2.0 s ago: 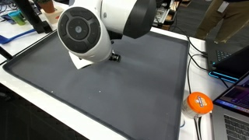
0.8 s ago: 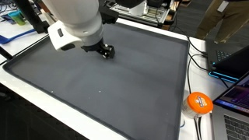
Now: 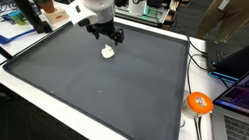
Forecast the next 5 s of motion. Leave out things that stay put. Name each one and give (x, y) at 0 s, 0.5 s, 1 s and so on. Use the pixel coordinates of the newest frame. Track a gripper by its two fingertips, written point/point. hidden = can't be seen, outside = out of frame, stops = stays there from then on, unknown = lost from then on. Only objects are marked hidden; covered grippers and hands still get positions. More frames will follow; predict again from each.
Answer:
gripper: (98, 38)/(115, 44) (104, 33)/(120, 40) (104, 37)/(119, 42) (104, 36)/(118, 42) (104, 35)/(118, 40) (101, 37)/(116, 41) (108, 36)/(124, 39) (103, 35)/(119, 37) (103, 37)/(117, 40) stops

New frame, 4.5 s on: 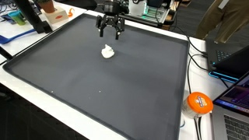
gripper: (102, 38)/(117, 40) (102, 37)/(116, 39) (102, 37)/(117, 39) (103, 38)/(118, 39) (110, 35)/(125, 37) (115, 35)/(131, 40) (107, 17)/(126, 22) (113, 26)/(129, 31) (112, 35)/(126, 44) (109, 42)/(121, 54) (106, 47)/(115, 57)

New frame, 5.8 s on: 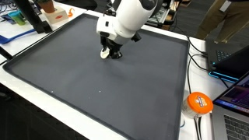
white putty lump: (106, 52) (105, 52) (104, 52) (104, 51) (107, 47) (112, 49) stops
gripper: (103, 51)/(108, 57) (105, 53)/(106, 55) (104, 52)/(106, 55) (104, 50)/(108, 56) (105, 46)/(116, 57) (110, 49)/(121, 58) (107, 50)/(117, 59) (99, 48)/(110, 59) (102, 37)/(115, 48) (105, 11)/(122, 20) (106, 14)/(125, 20)

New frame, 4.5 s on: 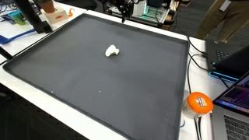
gripper: (105, 12)/(122, 22) (106, 13)/(126, 20) (106, 21)/(125, 26) (101, 38)/(118, 44) (101, 50)/(117, 56) (102, 47)/(118, 53) (104, 45)/(119, 50) (104, 44)/(119, 50) (97, 43)/(114, 49) (90, 48)/(108, 55) (91, 47)/(107, 54)

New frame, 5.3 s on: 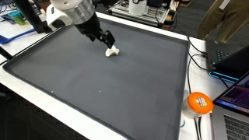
gripper: (94, 41)/(109, 47) (92, 42)/(107, 49) (90, 39)/(103, 45) (100, 26)/(114, 29) (102, 28)/(115, 30) (102, 31)/(115, 31) (101, 27)/(114, 26) (100, 28)/(114, 27) (104, 29)/(120, 27) (108, 32)/(123, 29) (109, 34)/(124, 31)

